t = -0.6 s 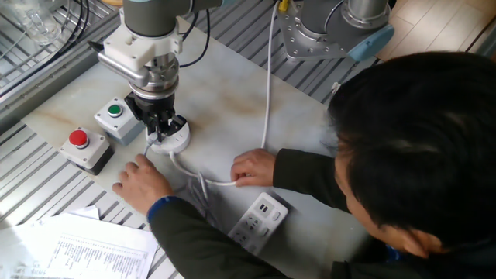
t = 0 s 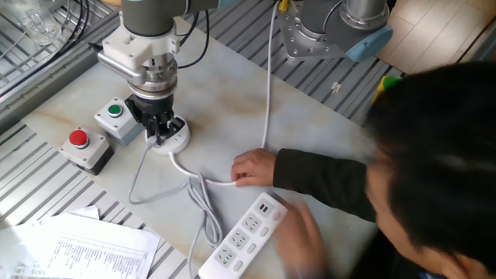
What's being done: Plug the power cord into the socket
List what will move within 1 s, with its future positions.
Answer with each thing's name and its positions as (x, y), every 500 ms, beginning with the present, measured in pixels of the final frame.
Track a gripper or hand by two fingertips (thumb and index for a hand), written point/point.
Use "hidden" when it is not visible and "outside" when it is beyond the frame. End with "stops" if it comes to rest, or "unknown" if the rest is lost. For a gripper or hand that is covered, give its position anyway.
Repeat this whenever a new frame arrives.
hand on the left: (299, 201)/(279, 202) (305, 229)/(290, 228) (313, 263)/(304, 261)
gripper: (159, 140)/(159, 140) (170, 136)/(137, 122) (151, 113)/(151, 112)

